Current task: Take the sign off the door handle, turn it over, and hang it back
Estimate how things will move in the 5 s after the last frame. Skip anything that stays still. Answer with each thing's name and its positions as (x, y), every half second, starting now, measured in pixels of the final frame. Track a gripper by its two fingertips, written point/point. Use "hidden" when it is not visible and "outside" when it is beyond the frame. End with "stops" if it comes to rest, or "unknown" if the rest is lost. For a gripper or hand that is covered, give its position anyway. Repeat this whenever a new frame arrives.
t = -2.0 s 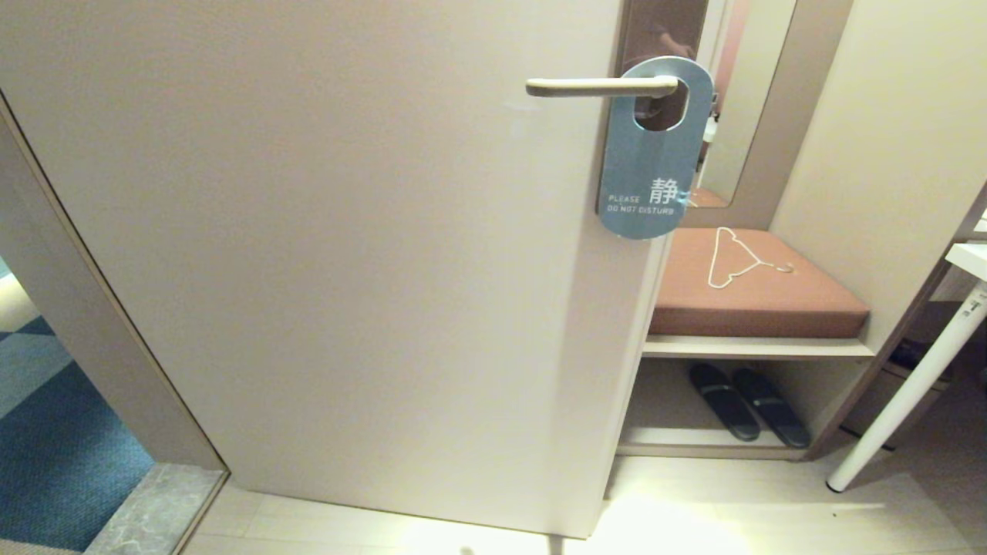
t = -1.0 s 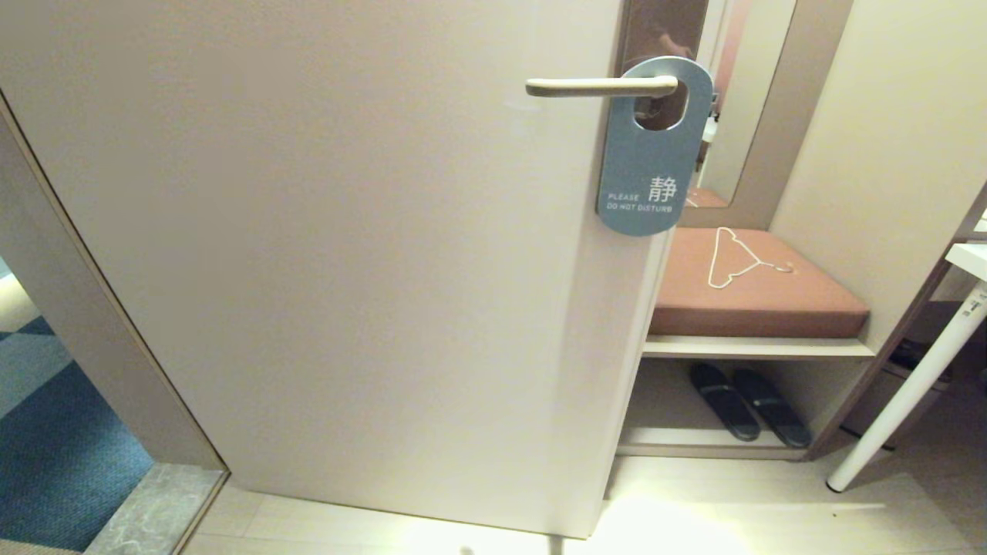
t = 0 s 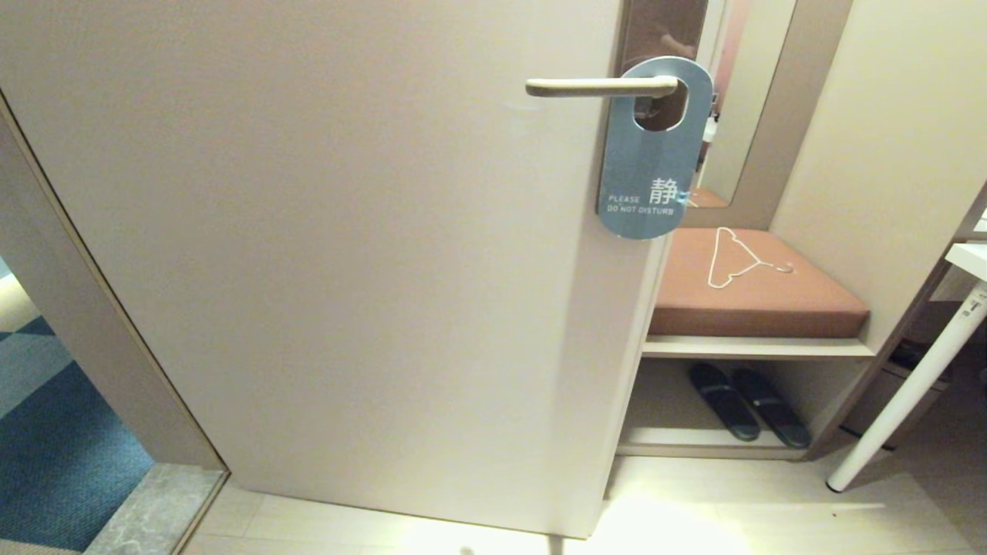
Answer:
robot's right gripper: outside outside outside (902, 160)/(903, 160) (850, 202)/(850, 202) (766, 185)/(766, 184) (709, 170)/(709, 170) (705, 177)/(705, 177) (726, 181)/(726, 181) (734, 196)/(728, 182) (733, 204)/(723, 184)

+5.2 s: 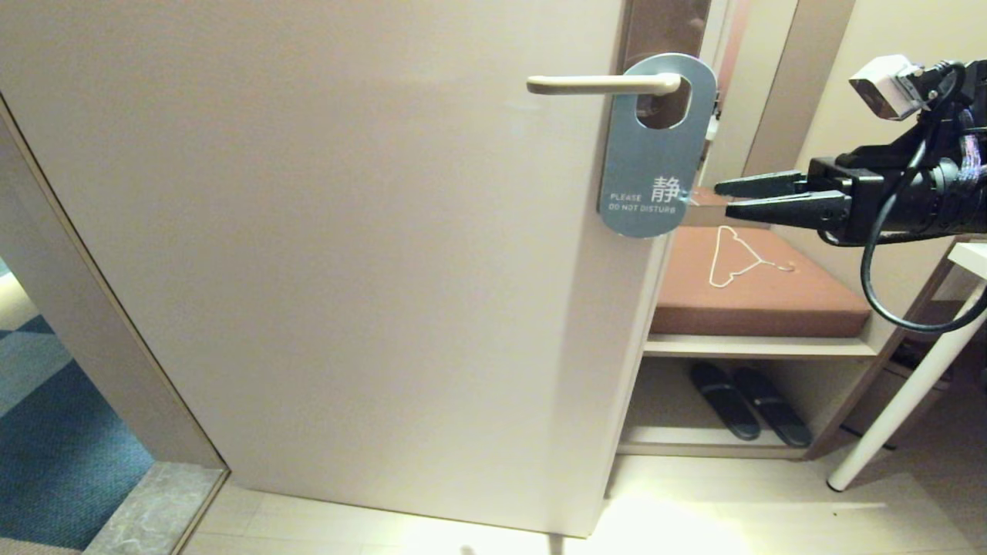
robot's right gripper: (726, 206)/(715, 184) (712, 197)/(697, 174) (713, 199)/(689, 176) (705, 199)/(673, 178) (679, 194)/(647, 172) (664, 199)/(633, 176) (654, 193)/(633, 175) (640, 184)/(640, 184) stops

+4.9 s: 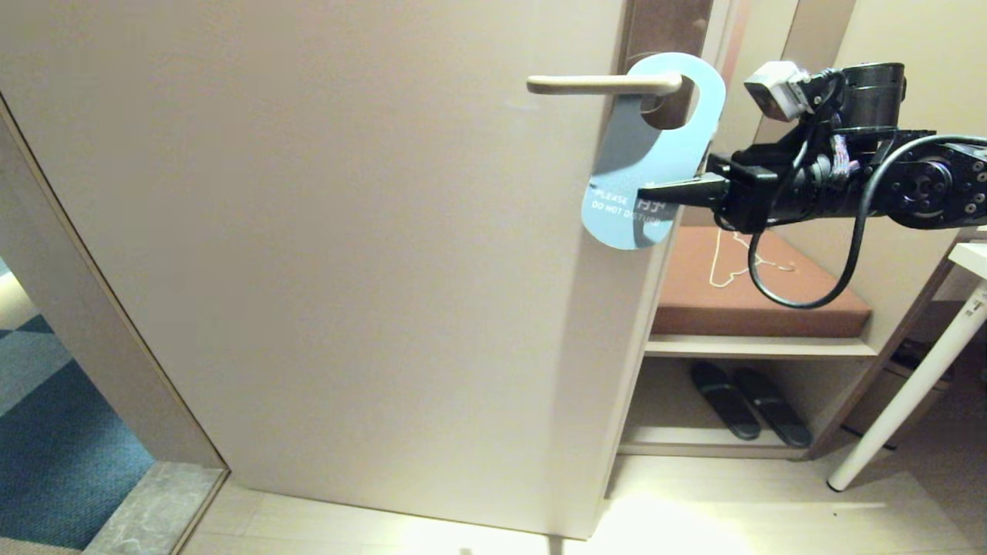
robot's right gripper: (637, 190)/(637, 189) (635, 190)/(635, 189) (635, 190)/(635, 190) (639, 201)/(630, 185) (642, 209)/(631, 186) (655, 217)/(643, 190) (662, 221)/(666, 191) (650, 205)/(672, 182) (647, 179)/(698, 159) (651, 166)/(712, 147) (656, 165)/(720, 147)

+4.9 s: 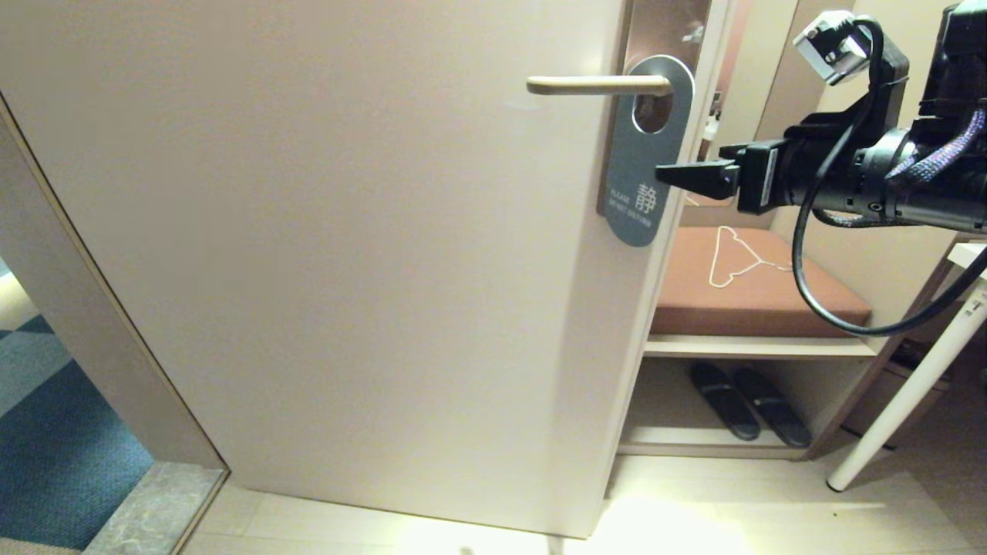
robot's right gripper: (656, 165)/(720, 146) (660, 168)/(729, 150) (640, 163)/(708, 143) (621, 165)/(687, 145) (617, 169)/(683, 150) (617, 158)/(684, 139) (617, 158)/(684, 138) (633, 149)/(674, 137) (653, 139)/(655, 138) (653, 139)/(655, 139) (645, 135)/(647, 134)

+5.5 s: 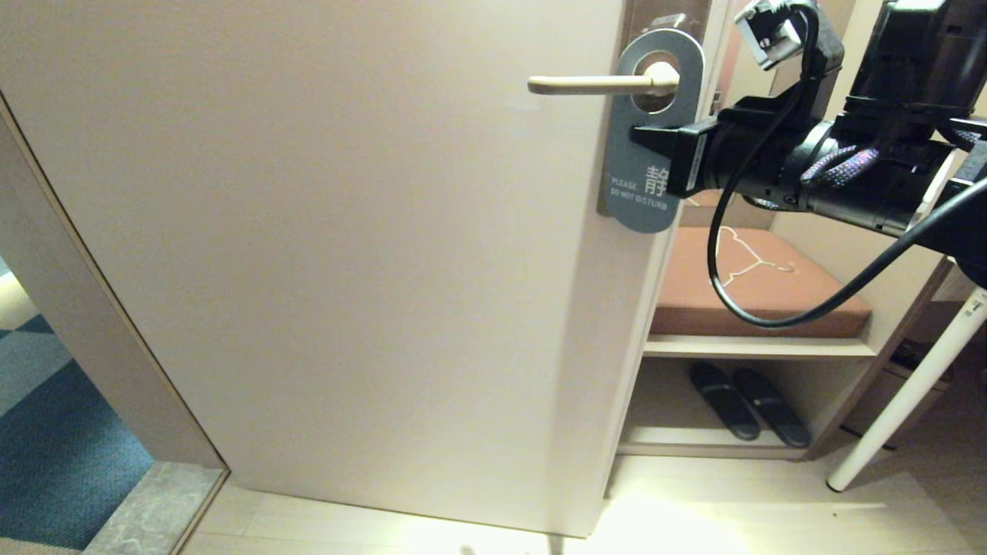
blue-gray do not disturb sign: (654, 131) (624, 124) (594, 118) (563, 117) (537, 126) (529, 140) (534, 153) (551, 163) (555, 202) (564, 255) (574, 282)
robot's right gripper: (631, 126)/(633, 125) (602, 119)/(604, 119) (579, 114)/(581, 114) (545, 107)/(547, 107) (522, 109)/(524, 109) (502, 120)/(504, 119) (509, 142)/(511, 141) (516, 122)/(518, 122) (519, 190)/(520, 189) (526, 246)/(527, 244) (534, 270)/(534, 268)

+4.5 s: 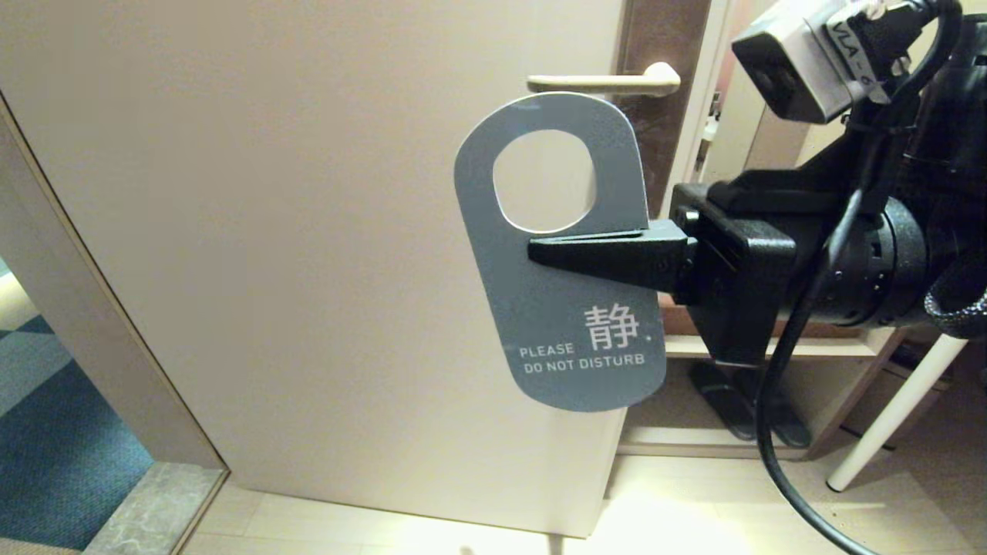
blue-gray do not disturb sign: (563, 253) (573, 280) (559, 278) (547, 269) (525, 235) (513, 204) (508, 203) (493, 196) (476, 187) (458, 180) (435, 179)
robot's left gripper: outside outside outside (36, 528)/(36, 531) (215, 400)/(215, 403) (359, 391)/(359, 393) (391, 354)/(403, 382) (399, 311)/(436, 374) (425, 300)/(477, 372) (452, 291)/(515, 370) (473, 286)/(546, 366)
robot's right gripper: (524, 241)/(525, 240) (534, 270)/(535, 268) (521, 272)/(522, 270) (509, 262)/(510, 260) (485, 230)/(485, 228) (473, 198)/(473, 197) (468, 197)/(469, 196) (464, 198)/(465, 196) (442, 156)/(443, 155) (410, 170)/(412, 169) (375, 167)/(377, 166)

